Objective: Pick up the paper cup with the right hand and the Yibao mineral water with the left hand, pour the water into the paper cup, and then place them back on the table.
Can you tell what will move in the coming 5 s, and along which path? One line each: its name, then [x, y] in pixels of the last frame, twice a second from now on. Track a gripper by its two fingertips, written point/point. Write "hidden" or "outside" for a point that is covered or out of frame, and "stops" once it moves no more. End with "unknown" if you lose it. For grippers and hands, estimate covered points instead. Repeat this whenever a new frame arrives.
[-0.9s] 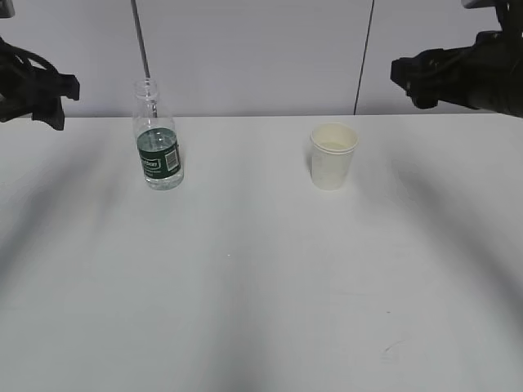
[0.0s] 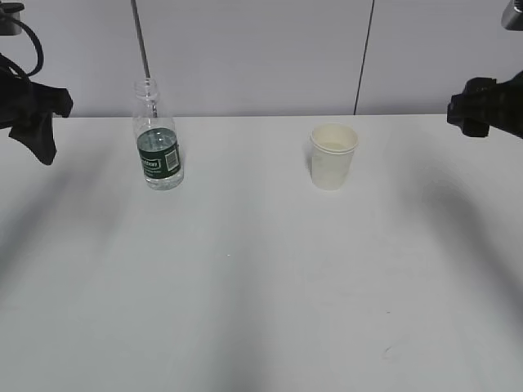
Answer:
robot's left gripper: outside/[39, 154] outside/[27, 171] outside/[39, 173] outside outside outside stops
robot's right gripper: [453, 116]/[504, 116] [457, 145]/[513, 144] [479, 203]/outside [477, 228]/outside outside outside outside outside outside outside outside

